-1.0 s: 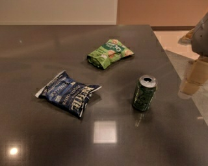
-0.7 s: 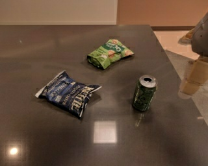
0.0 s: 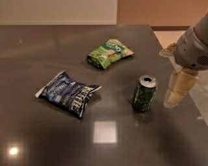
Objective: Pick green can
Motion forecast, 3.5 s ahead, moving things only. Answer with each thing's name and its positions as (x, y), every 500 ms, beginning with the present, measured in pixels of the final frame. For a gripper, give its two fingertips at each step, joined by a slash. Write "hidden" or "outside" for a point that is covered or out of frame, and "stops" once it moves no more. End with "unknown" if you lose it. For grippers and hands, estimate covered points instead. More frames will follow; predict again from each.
green can: (145, 93) (144, 93) (143, 94) (142, 93) (141, 92) (140, 91) (139, 85) (137, 79)
robot gripper: (160, 54)/(168, 106) (149, 62)/(159, 114) (140, 68)/(150, 119) (135, 72)/(145, 119) (133, 74)/(141, 111) (132, 77)/(137, 103) (129, 72)/(134, 94) (127, 66)/(132, 88)

